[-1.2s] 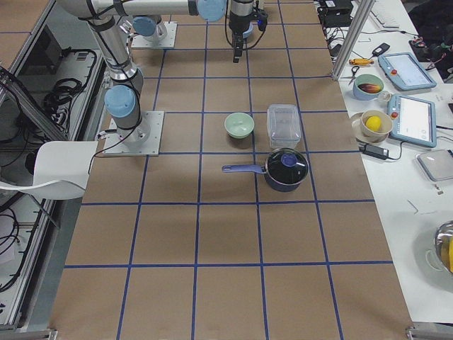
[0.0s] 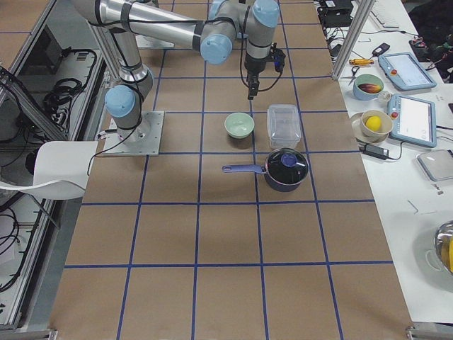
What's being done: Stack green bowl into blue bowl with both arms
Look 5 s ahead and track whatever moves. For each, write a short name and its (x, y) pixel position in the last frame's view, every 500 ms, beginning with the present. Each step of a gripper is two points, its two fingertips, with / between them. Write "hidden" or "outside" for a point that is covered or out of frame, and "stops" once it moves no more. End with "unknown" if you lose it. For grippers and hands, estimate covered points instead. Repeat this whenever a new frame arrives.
green bowl: (239, 125) (239, 125) (239, 125) (239, 125) (241, 124) (247, 115) (248, 100) (247, 82) (247, 71) stops
blue bowl: hidden (241, 30) (245, 33) (249, 36) (252, 43) (247, 61) hidden hidden hidden hidden (246, 71)
right gripper: (250, 100)/(252, 97) (252, 128)/(253, 124) (249, 134)/(250, 131) (245, 137)/(246, 133) (244, 137)/(244, 134) (250, 130)/(251, 128) (253, 114)/(254, 112) (255, 95)/(255, 93) (255, 82)/(256, 80) (253, 79)/(254, 77) (251, 75)/(252, 73)
left gripper: outside (240, 38)/(241, 34) (244, 41)/(244, 38) (248, 44)/(249, 42) (251, 51)/(251, 49) (247, 67)/(247, 65) outside outside outside outside outside

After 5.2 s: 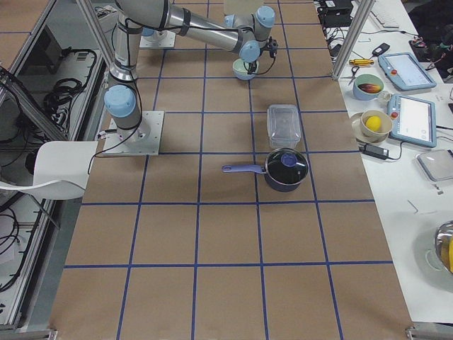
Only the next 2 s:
right gripper: (251, 74)/(251, 72) (252, 75)/(253, 72) (249, 72)/(250, 69) (242, 67)/(243, 64) (236, 62)/(238, 59)

